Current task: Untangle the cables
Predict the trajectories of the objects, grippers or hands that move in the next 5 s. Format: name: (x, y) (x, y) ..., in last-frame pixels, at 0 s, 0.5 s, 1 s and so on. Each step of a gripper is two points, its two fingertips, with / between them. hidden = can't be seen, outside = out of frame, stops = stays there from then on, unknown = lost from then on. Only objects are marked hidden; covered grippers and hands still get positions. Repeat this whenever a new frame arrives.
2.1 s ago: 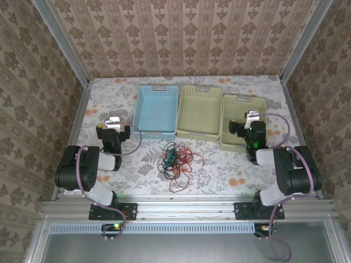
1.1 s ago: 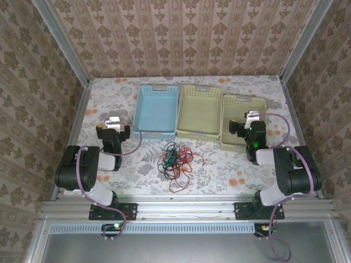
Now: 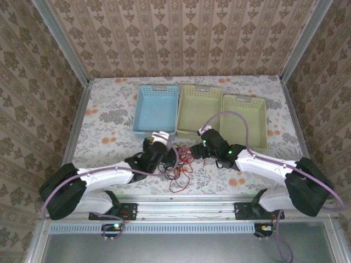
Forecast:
red cable: (184, 167) (184, 167) (184, 167) (186, 165) (189, 160) (200, 150) (225, 130) (245, 115) (240, 124) stops
red cable: (179, 168) (179, 168) (179, 168) (181, 167) (184, 166) (186, 165) (184, 163) stops
robot's left gripper: (154, 139)/(173, 145) (161, 141)/(180, 148) (163, 148)/(179, 155) (169, 152)/(175, 155) (173, 152)/(176, 153) (174, 150)/(176, 151) stops
robot's right gripper: (195, 147)/(210, 141) (193, 153)/(208, 145) (196, 157)/(210, 150) (198, 155)/(212, 149) (203, 155)/(203, 155) (211, 128)/(212, 128) (254, 89)/(255, 90) (257, 104)/(258, 104) (245, 123)/(253, 129) (211, 132)/(219, 132) (187, 150)/(193, 147)

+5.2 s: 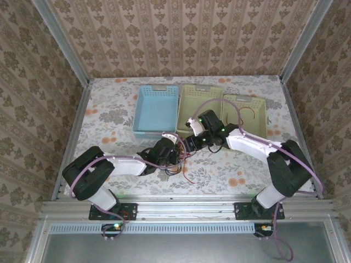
red cable: (183, 153) (183, 153) (193, 142) (229, 119) (257, 111) (240, 136) stops
red cable: (182, 156) (182, 156) (183, 154) (185, 153) (186, 153) (186, 153) (186, 153) (186, 153) (186, 153) (187, 153) (196, 146)
robot's left gripper: (176, 149)/(178, 150) (176, 149)/(178, 150) (177, 149)/(179, 150) (179, 149)/(183, 151) (177, 149)/(184, 152) stops
robot's right gripper: (183, 147)/(188, 145) (179, 146)/(182, 145) (193, 132)/(193, 132) (239, 100)/(240, 100) (264, 89)/(265, 90) (242, 124)/(249, 127) (209, 133)/(217, 132) (195, 148)/(202, 146) (193, 152)/(200, 150) (196, 154)/(200, 153) (206, 141)/(207, 141)

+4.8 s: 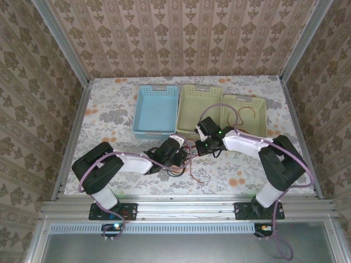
red cable: (188, 153) (208, 134) (222, 120) (234, 107) (247, 93) (235, 94) (220, 96) (218, 92) (236, 91) (238, 124) (237, 133)
robot's right gripper: (200, 150)/(201, 150) (228, 121)/(228, 121) (278, 108)/(278, 108) (284, 101)/(285, 101) (267, 84)/(268, 84) (271, 81)/(272, 81) (241, 81)/(241, 81) (236, 80)/(236, 80) (256, 85)/(257, 85) (253, 119)/(253, 119) (247, 129)/(255, 136)

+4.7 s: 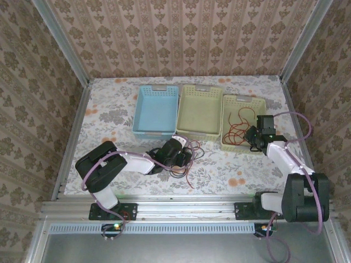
red cable: (239, 125) (240, 127) (240, 127) (240, 127) (240, 127) (240, 127) (240, 127) (240, 126) (240, 125) (240, 124) (239, 106)
red cable: (238, 137) (239, 138) (239, 138) (239, 138) (239, 138) (239, 138) (239, 138) (238, 138) (238, 136) (237, 135) (237, 115)
red cable: (237, 132) (237, 133) (237, 133) (237, 133) (237, 133) (237, 133) (237, 133) (237, 133) (237, 132) (237, 132) (236, 112)
red cable: (188, 162) (188, 162) (188, 162) (188, 162) (188, 159) (210, 137) (241, 116) (245, 123) (246, 126) (247, 128) (245, 110)
yellow-green perforated basket: (243, 124) (245, 125) (245, 125) (245, 125) (245, 125) (245, 125) (245, 125) (245, 125) (244, 124) (244, 123) (243, 104)
robot's right gripper: (249, 136)/(251, 137) (230, 121)/(239, 125) (194, 142)/(202, 142) (192, 146)/(200, 146) (196, 146)/(196, 146) (215, 122)/(216, 122) (270, 103)/(270, 103) (256, 126)/(259, 129) (261, 131)/(268, 139) (244, 148)/(248, 158) (242, 127)/(245, 137)

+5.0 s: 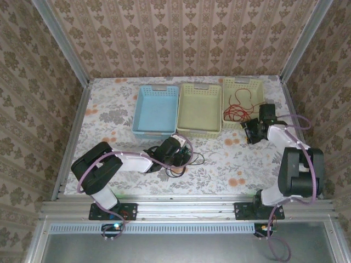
black cable: (183, 161) (184, 160) (186, 160) (188, 159) (190, 158) (192, 152) (197, 143) (208, 128) (223, 128) (224, 136) (219, 148)
black cable: (177, 161) (178, 159) (180, 159) (183, 158) (184, 158) (185, 157) (185, 155) (186, 149) (186, 149) (186, 150) (189, 151)
black cable: (171, 163) (171, 161) (172, 160) (174, 159) (174, 159) (174, 159) (174, 157) (172, 153) stops
green cable: (183, 152) (183, 151) (185, 151) (188, 151) (189, 151) (188, 149) (190, 146) (197, 143) (195, 144) stops
robot's left gripper: (177, 151)/(187, 156) (177, 150)/(188, 155) (185, 145)/(196, 151) (173, 145)/(185, 151) (178, 147)/(190, 153) (181, 149)/(188, 153) (181, 149)/(188, 152) (182, 150)/(182, 150) (180, 151)/(180, 151) (174, 153)/(174, 153) (180, 150)/(181, 151)
robot's right gripper: (242, 128)/(245, 137) (229, 120)/(237, 125) (204, 137)/(211, 138) (196, 146)/(201, 146) (195, 151)/(197, 151) (197, 146)/(197, 146) (221, 116)/(222, 116) (248, 98)/(248, 98) (295, 100)/(296, 100) (292, 108)/(292, 108) (243, 144)/(252, 152)

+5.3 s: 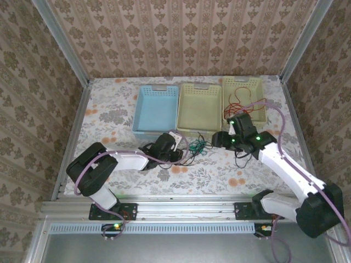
black cable: (220, 152) (222, 153) (225, 152) (228, 153) (230, 156) (231, 157) (233, 158) (233, 157) (225, 155) (207, 152) (190, 150)
black cable: (190, 151) (190, 152) (196, 144) (201, 143) (202, 150) (201, 152) (199, 153) (208, 148) (218, 143) (231, 140) (245, 140)
black cable: (173, 155) (173, 155) (174, 153) (176, 154) (179, 158) (182, 161) (185, 163) (186, 161) (180, 161) (167, 163) (155, 162)
green cable: (197, 147) (197, 148) (199, 144) (202, 144) (204, 150) (205, 151) (205, 151) (203, 150) (190, 150) (178, 152) hidden
robot's left gripper: (181, 153)/(181, 153) (182, 153)/(182, 153) (182, 154)/(182, 154) (193, 143)/(194, 144) (179, 156)/(187, 160) (196, 145)/(202, 150) (205, 150)/(205, 150) (201, 150)/(201, 150) (187, 156)/(187, 156) (164, 154)/(164, 154) (146, 154)/(146, 154)
robot's right gripper: (215, 141)/(226, 143) (198, 144)/(205, 143) (207, 132)/(207, 132) (234, 116)/(234, 116) (212, 133)/(213, 133) (211, 137)/(212, 137) (215, 134)/(215, 134) (236, 127)/(236, 127) (271, 124)/(271, 124) (283, 123)/(284, 124) (281, 118)/(282, 118)

